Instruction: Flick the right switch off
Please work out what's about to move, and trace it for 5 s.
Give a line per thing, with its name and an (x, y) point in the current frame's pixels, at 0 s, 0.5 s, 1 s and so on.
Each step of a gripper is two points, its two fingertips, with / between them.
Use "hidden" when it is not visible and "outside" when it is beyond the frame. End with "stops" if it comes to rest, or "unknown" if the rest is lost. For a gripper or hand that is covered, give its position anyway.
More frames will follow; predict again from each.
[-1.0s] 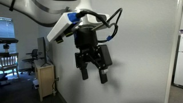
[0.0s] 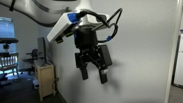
gripper: (104, 82)/(86, 79) (103, 80)/(86, 78) (108, 67)/(90, 71) (112, 57)/(97, 64) (109, 50)/(98, 58) (104, 48)/(95, 56) (100, 48)/(93, 56) (92, 48)/(86, 55) (93, 50)/(88, 57) (94, 50)/(90, 57) (96, 51)/(93, 58)

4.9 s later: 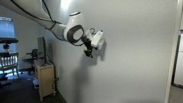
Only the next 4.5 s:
gripper: (96, 50)/(92, 57) (98, 50)/(95, 57) (99, 46)/(96, 53) (98, 46)/(95, 54) (99, 47)/(95, 54) (99, 50)/(95, 57) (99, 51)/(95, 58) (99, 51)/(95, 58) (99, 53)/(95, 60) (99, 52)/(95, 58)

